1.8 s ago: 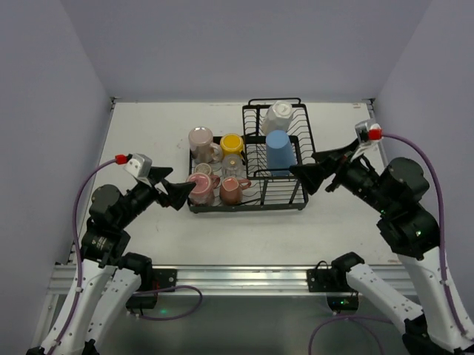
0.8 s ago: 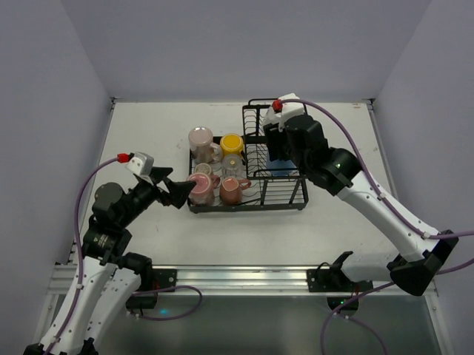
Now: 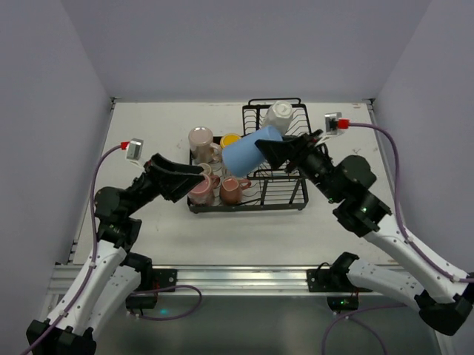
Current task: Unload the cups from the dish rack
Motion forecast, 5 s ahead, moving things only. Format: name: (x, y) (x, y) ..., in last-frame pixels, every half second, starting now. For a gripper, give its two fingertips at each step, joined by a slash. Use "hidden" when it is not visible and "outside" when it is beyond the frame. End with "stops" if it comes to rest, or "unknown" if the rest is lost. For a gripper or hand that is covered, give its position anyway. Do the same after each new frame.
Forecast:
blue plastic cup: (251, 151) (216, 160) (182, 127) (160, 142) (148, 155) (147, 151) stops
white faceted mug: (278, 120) (278, 120) (278, 120) (278, 120) (278, 120) (278, 120) (278, 120) (278, 120) (276, 122) (272, 127) (268, 131)
robot's left gripper: (202, 169)/(203, 177) (202, 172)/(199, 179) (188, 141)/(188, 141) (162, 129)/(162, 129) (157, 155)/(158, 155) (149, 155)/(158, 154) (142, 143)/(163, 140) (141, 135)/(166, 131) (183, 152)/(200, 156) (204, 148)/(214, 152) (239, 154)/(244, 160)
robot's right gripper: (259, 141)/(270, 138) (223, 149)/(231, 147) (213, 154)/(225, 151) (237, 179)/(257, 170) (249, 192)/(270, 180) (250, 182)/(273, 170) (264, 140)/(293, 134) (271, 112)/(300, 111) (266, 112)/(291, 112) (274, 106)/(298, 108) (271, 117)/(286, 121)

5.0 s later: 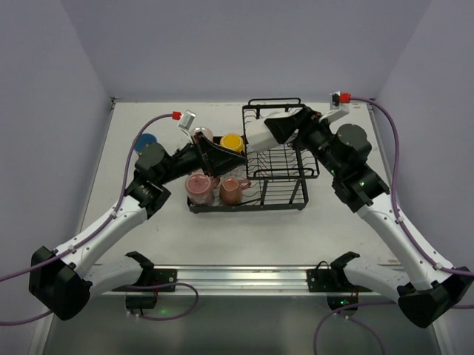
white faceted mug: (268, 132) hidden hidden hidden (132, 187) hidden hidden hidden (124, 180) stops
robot's left gripper: (240, 155)/(245, 160) (245, 147)/(248, 151) (211, 135)/(212, 135) (153, 150)/(156, 149) (143, 182)/(146, 181) (138, 180)/(141, 179) (121, 171)/(142, 162) (158, 152)/(184, 150) (191, 179)/(216, 184) (187, 184)/(212, 188) (190, 183)/(215, 188)
robot's right gripper: (268, 120)/(283, 123) (246, 137)/(254, 140) (244, 141)/(251, 141) (255, 156)/(271, 150) (253, 173)/(272, 162) (255, 178)/(273, 166) stops

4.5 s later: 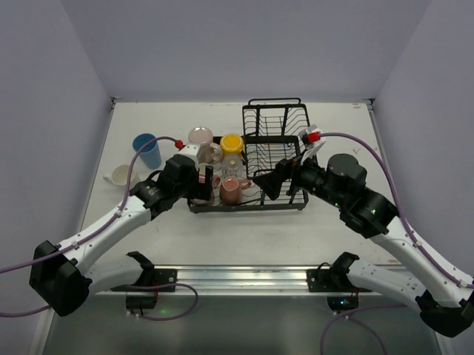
pink mug with ghost pattern: (201, 189) (201, 189) (200, 183) (203, 172) (217, 161) (230, 151) (234, 154) (237, 158) (254, 156) (314, 129) (348, 120)
robot's left gripper: (187, 184)/(212, 188) (190, 183)/(215, 188) (189, 182)/(212, 187) (171, 162)/(197, 164) (195, 146)/(212, 150) (215, 150)/(225, 155) (213, 149)/(221, 158) (224, 153)/(227, 163) (189, 147)/(204, 158) (180, 175)/(202, 181) (192, 186)/(213, 190)
robot's right gripper: (254, 178)/(274, 166) (253, 179)/(273, 167) (255, 176)/(274, 164) (254, 172)/(268, 161) (240, 182)/(247, 168) (240, 184)/(245, 168) (260, 187)/(266, 168) (230, 176)/(232, 167) (246, 172)/(247, 170) (336, 103)/(339, 104) (331, 123)/(334, 124)

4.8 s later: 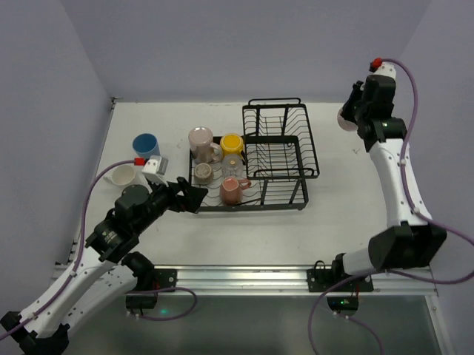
pink mug with ghost pattern: (350, 116) (342, 127) (334, 138) (328, 146) stops
salmon textured mug: (233, 191) (233, 191) (233, 191) (233, 191) (232, 191) (222, 184) (200, 167) (198, 155) (216, 158) (245, 143) (304, 135)
robot's left gripper: (186, 185)/(207, 190) (197, 185)/(220, 188) (209, 180)/(231, 186) (218, 180)/(238, 190) (222, 180)/(242, 190) (216, 177)/(231, 183) (185, 161)/(204, 162) (184, 149)/(196, 152) (205, 155)/(209, 161) (195, 152)/(203, 162) (164, 169)/(189, 174)
robot's right gripper: (346, 106)/(349, 107) (321, 136)/(324, 137) (315, 134)/(326, 138) (319, 112)/(341, 123) (319, 120)/(339, 130) (325, 124)/(345, 126) (273, 163)/(283, 152) (230, 177)/(239, 164) (213, 180)/(217, 168) (221, 167)/(222, 165) (337, 108)/(340, 109)

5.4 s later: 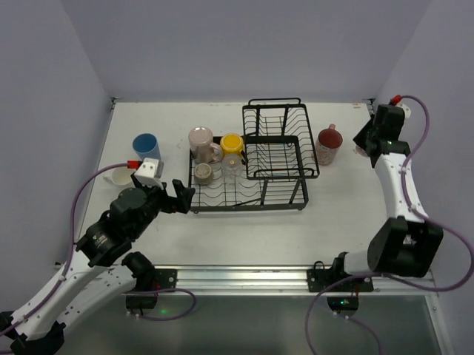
salmon textured mug: (366, 145) (354, 165) stops
clear glass tumbler: (232, 168) (232, 168) (232, 168) (232, 168) (232, 168) (232, 168) (230, 168) (213, 164) (191, 155) (208, 164) (233, 154)
robot's left gripper: (169, 184)/(195, 189) (166, 183)/(193, 188) (172, 185)/(198, 190) (185, 181)/(211, 184) (206, 170)/(230, 175) (219, 164)/(241, 171) (226, 159)/(243, 165) (211, 154)/(227, 158) (179, 147)/(191, 152) (196, 157)/(200, 166) (202, 158)/(209, 171)
robot's right gripper: (360, 137)/(362, 138) (345, 160)/(347, 162) (343, 158)/(352, 165) (342, 142)/(359, 156) (324, 161)/(334, 164) (314, 166)/(325, 166) (312, 166)/(323, 166) (304, 171)/(314, 168) (258, 184)/(265, 174) (219, 170)/(226, 161) (224, 158)/(225, 158)

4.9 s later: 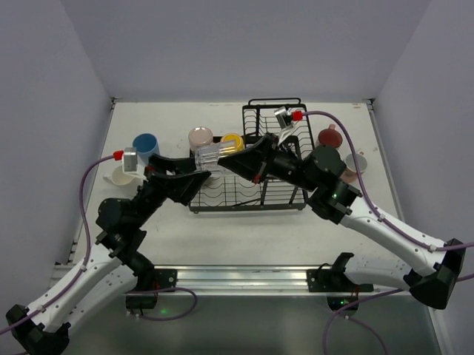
clear glass tumbler: (218, 158) (317, 136) hidden (335, 197) (335, 197) (335, 197) (335, 197) (335, 197) hidden hidden hidden
small speckled beige cup: (203, 174) (203, 174) (203, 174) (203, 174) (203, 174) hidden hidden (196, 164) (202, 166) (208, 170) (207, 169)
robot's left gripper: (203, 158)/(208, 171) (177, 163)/(196, 169) (186, 182)/(209, 183) (191, 186)/(215, 186) (197, 170)/(219, 172) (195, 168)/(216, 170) (199, 171)/(214, 173) (195, 158)/(211, 159) (195, 157)/(206, 161) (203, 168)/(207, 174) (204, 171)/(206, 178)
robot's right gripper: (220, 160)/(220, 160) (335, 135)/(335, 135) (335, 179)/(335, 179) (327, 188)/(330, 189) (317, 175)/(332, 182) (320, 167)/(335, 173) (322, 163)/(337, 167) (300, 170)/(314, 167) (237, 187)/(244, 176) (212, 179)/(216, 170) (210, 172)/(210, 172)

